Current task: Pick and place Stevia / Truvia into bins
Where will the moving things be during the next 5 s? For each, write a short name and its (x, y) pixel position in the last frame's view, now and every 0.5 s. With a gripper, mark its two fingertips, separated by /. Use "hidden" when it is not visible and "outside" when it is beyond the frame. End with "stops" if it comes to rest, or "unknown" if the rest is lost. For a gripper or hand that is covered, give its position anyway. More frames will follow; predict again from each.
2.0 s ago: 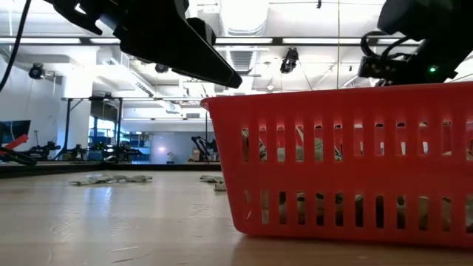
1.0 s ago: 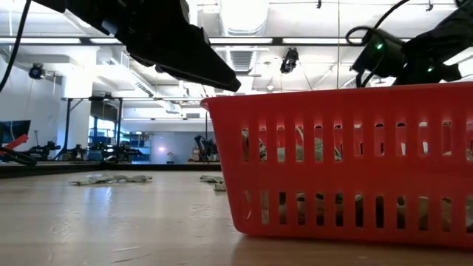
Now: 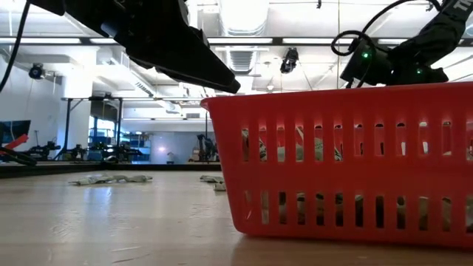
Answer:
white sweetener packet: hidden hidden hidden (392, 29) (401, 33) hidden hidden hidden hidden hidden hidden
left gripper: (238, 89)/(226, 86) (236, 98)/(225, 94) (222, 110)/(217, 106) (195, 137)/(201, 134) (165, 164)/(174, 160) (150, 164)/(159, 158) (135, 165)/(145, 156) (126, 167)/(135, 157) (125, 172)/(133, 165) (124, 177)/(131, 172) (127, 178)/(133, 175)
right gripper: (384, 177)/(378, 174) (379, 165)/(374, 162) (381, 103)/(375, 100) (406, 21)/(396, 16) (412, 19)/(398, 15) (428, 13)/(401, 9) (443, 7)/(405, 3) (455, 3)/(408, 0) (460, 2)/(413, 0) (466, 1)/(417, 0) (469, 0)/(420, 0)

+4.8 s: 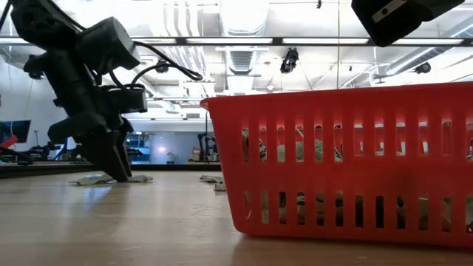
white sweetener packet: (132, 179) (140, 173) (149, 167) (157, 162) (157, 169) (157, 176) (163, 173) (188, 127) (214, 82) hidden hidden
white sweetener packet: (93, 180) (103, 178) (114, 177) (124, 176) (118, 178) (113, 181) (108, 183) stops
left gripper: (123, 180)/(130, 177) (132, 175)/(138, 172) (141, 170)/(146, 167) (150, 165)/(154, 162) (150, 172)/(156, 168) (151, 179)/(157, 174) (156, 176)/(164, 169) (185, 131)/(191, 123) (214, 86)/(218, 76) (244, 74)/(241, 66) (275, 85)/(260, 79)
right gripper: (469, 0)/(420, 0) (469, 0)/(420, 0) (469, 0)/(420, 0) (469, 0)/(420, 0) (470, 0)/(421, 0) (471, 0)/(423, 0) (472, 0)/(425, 0) (472, 1)/(427, 1) (472, 1)/(429, 2) (463, 36)/(425, 36) (447, 94)/(416, 92)

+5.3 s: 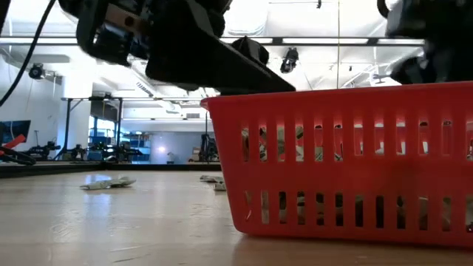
white sweetener packet: hidden hidden hidden hidden hidden hidden hidden (383, 26) (383, 51) (382, 63) (377, 64)
left gripper: (294, 92)/(272, 87) (283, 86)/(261, 83) (272, 81)/(250, 79) (263, 78)/(240, 76) (258, 83)/(237, 81) (240, 96)/(235, 93) (197, 132)/(216, 127) (159, 171)/(183, 167) (141, 174)/(161, 172) (131, 162)/(144, 159) (123, 165)/(133, 160)
right gripper: (438, 129)/(410, 126) (426, 145)/(404, 141) (414, 161)/(398, 157) (404, 176)/(393, 172) (398, 178)/(391, 175) (393, 168)/(388, 166) (397, 115)/(391, 110) (407, 47)/(400, 41) (415, 62)/(406, 55) (416, 75)/(405, 68) (410, 78)/(400, 70)

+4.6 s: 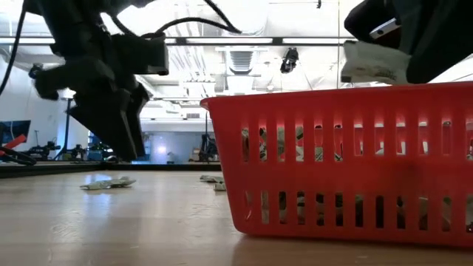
white sweetener packet: (108, 183) (108, 183) (108, 183) (108, 183) (110, 182) (120, 172) (177, 103) (225, 53) (255, 109) (272, 142) (272, 142)
white sweetener packet: (381, 64) (375, 64) (371, 64) hidden hidden hidden hidden hidden hidden hidden hidden
left gripper: (129, 160)/(140, 156) (122, 167)/(131, 161) (116, 172)/(125, 166) (116, 173)/(125, 166) (120, 183)/(127, 176) (129, 174)/(134, 169) (183, 103)/(186, 98) (236, 42)/(230, 47) (268, 61)/(252, 62) (256, 81)/(247, 78) (209, 97)/(218, 91)
right gripper: (415, 77)/(405, 69) (408, 78)/(398, 70) (399, 82)/(384, 77) (395, 85)/(354, 90) (401, 74)/(354, 83) (407, 88)/(366, 94) (400, 92)/(374, 95) (395, 108)/(386, 106) (398, 110)/(388, 108) (401, 117)/(387, 115) (391, 138)/(374, 134)

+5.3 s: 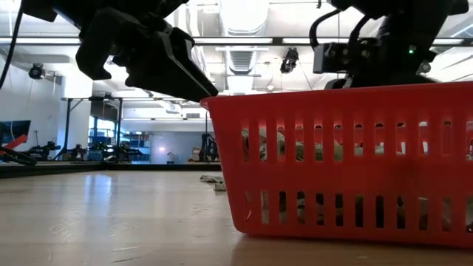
left gripper: (208, 101)/(217, 94) (207, 102)/(217, 94) (206, 104)/(216, 96) (204, 106)/(214, 98) (203, 109)/(213, 101) (200, 112)/(210, 103) (198, 115)/(208, 104) (197, 116)/(207, 106) (196, 124)/(206, 115) (203, 150)/(209, 144) (210, 176)/(215, 169)
right gripper: (373, 154)/(358, 150) (372, 171)/(360, 167) (372, 173)/(363, 169) (374, 166)/(366, 162) (375, 158)/(369, 155) (388, 112)/(381, 108) (400, 87)/(388, 83) (407, 107)/(387, 106) (415, 128)/(389, 126) (405, 137)/(381, 135) (406, 137)/(382, 135)

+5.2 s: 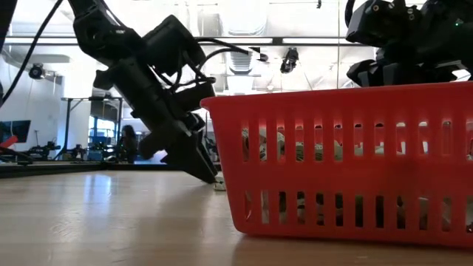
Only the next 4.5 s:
white sweetener packet: (215, 179) (209, 177) stops
left gripper: (211, 182)/(217, 175) (209, 179)/(214, 174) (207, 180)/(211, 175) (208, 180)/(212, 176) (213, 178)/(216, 174) (215, 177)/(219, 174) (220, 175)/(224, 171) stops
right gripper: (406, 137)/(382, 135) (407, 138)/(383, 136) (408, 140)/(384, 138) (403, 149)/(382, 145) (393, 161)/(378, 157) (391, 172)/(380, 167) (386, 180)/(379, 176) (385, 182)/(380, 178) (392, 161)/(387, 157) (438, 35)/(429, 28)

